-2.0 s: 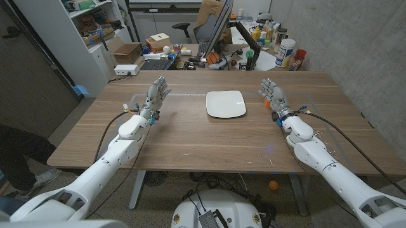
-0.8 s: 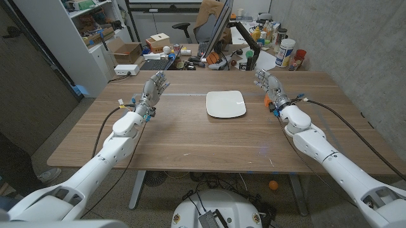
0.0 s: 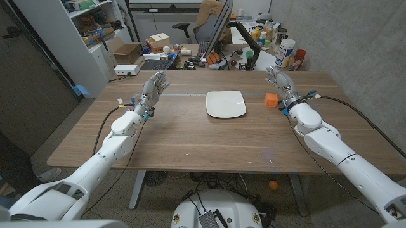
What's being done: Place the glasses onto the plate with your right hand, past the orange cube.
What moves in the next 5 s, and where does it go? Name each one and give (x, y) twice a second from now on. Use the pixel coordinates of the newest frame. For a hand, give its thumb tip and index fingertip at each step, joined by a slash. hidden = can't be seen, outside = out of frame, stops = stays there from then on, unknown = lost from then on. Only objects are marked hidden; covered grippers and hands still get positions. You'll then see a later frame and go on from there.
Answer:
left robot hand: (151, 80)/(161, 72) (150, 80)/(160, 72) (148, 79)/(159, 71) (149, 79)/(160, 70) (150, 78)/(162, 68) (152, 77)/(164, 68) (156, 77)/(168, 68) (160, 77)/(172, 68) (164, 77)/(176, 69) stops
right robot hand: (275, 73)/(270, 67) (280, 72)/(277, 67) (286, 70)/(283, 67) (294, 68)/(296, 67) (308, 68)/(315, 68) (320, 70)/(331, 69) (333, 74)/(350, 73) (346, 79)/(369, 76) (348, 85)/(379, 80) (343, 90)/(377, 87) (338, 93)/(371, 92)

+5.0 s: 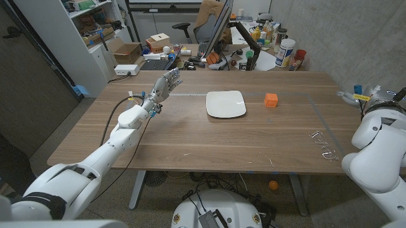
right robot hand: (338, 93)/(371, 92) (334, 99)/(364, 98) (329, 104)/(357, 103) (325, 108)/(352, 107) (322, 113)/(348, 111) (320, 117)/(345, 115) (317, 120)/(341, 119) (315, 124)/(337, 123) (312, 127)/(334, 127) (310, 131)/(330, 130) (308, 135)/(327, 134)

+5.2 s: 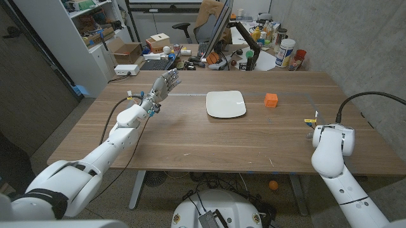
right robot hand: (308, 137)/(326, 135) (310, 141)/(324, 137) (311, 143)/(323, 139) (313, 144)/(322, 139) (314, 144)/(321, 138) (314, 142)/(321, 137) (315, 141)/(321, 135) (316, 138)/(322, 132) (316, 135)/(323, 129) (317, 129)/(323, 123) (317, 122)/(324, 117)

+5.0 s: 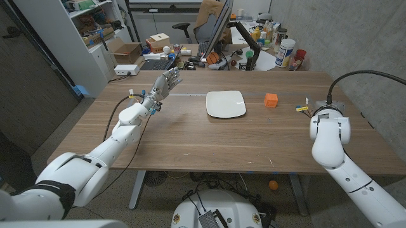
clear safety glasses: hidden (320, 113) (313, 105) (303, 98) (292, 92) (282, 87) (269, 83) (256, 79) (246, 76) (237, 74) (229, 74)
left robot hand: (164, 77)/(177, 68) (164, 77)/(177, 68) (162, 77)/(176, 68) (160, 78)/(174, 69) (156, 79)/(170, 69) (151, 79)/(164, 69) (143, 79)/(155, 67) (137, 78)/(149, 67) (134, 78)/(147, 67) stops
right robot hand: (317, 123)/(324, 117) (315, 115)/(322, 109) (309, 107)/(314, 101) (299, 100)/(303, 93) (288, 93)/(291, 87) (279, 89)/(281, 82) (267, 85)/(268, 79) (254, 81)/(254, 75) (244, 78)/(243, 72) (236, 77)/(234, 70) (229, 77)/(226, 70)

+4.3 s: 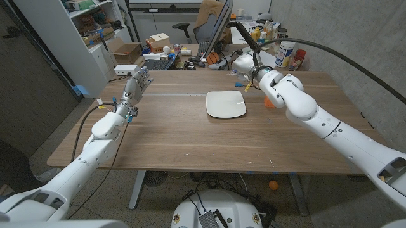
clear safety glasses: (239, 74) (232, 74) (224, 74) (220, 77) (222, 83) (223, 89) (222, 92) (221, 96) (219, 98) stops
left robot hand: (133, 78)/(145, 67) (132, 79)/(145, 67) (132, 79)/(144, 68) (131, 80)/(144, 69) (131, 81)/(145, 70) (131, 83)/(145, 71) (131, 84)/(144, 73) stops
right robot hand: (239, 77)/(237, 70) (231, 77)/(229, 70) (224, 77)/(221, 70) (220, 79)/(216, 73) (222, 86)/(219, 80) (223, 91)/(220, 86) (222, 95)/(220, 89) (220, 98)/(218, 92) (218, 100)/(216, 95) (216, 102)/(215, 95) (215, 102)/(215, 96)

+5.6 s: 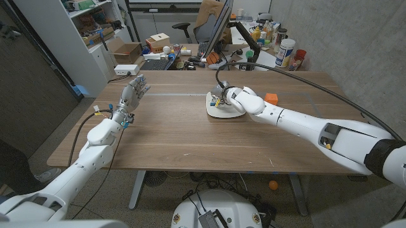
right robot hand: (213, 102)/(216, 96) (213, 101)/(216, 95) (213, 101)/(216, 94) (213, 100)/(216, 93) (213, 98)/(216, 90) (213, 96)/(215, 87) (213, 94)/(214, 82) (214, 91)/(214, 76) (213, 88)/(213, 71) (211, 83)/(207, 66) (209, 78)/(202, 60)

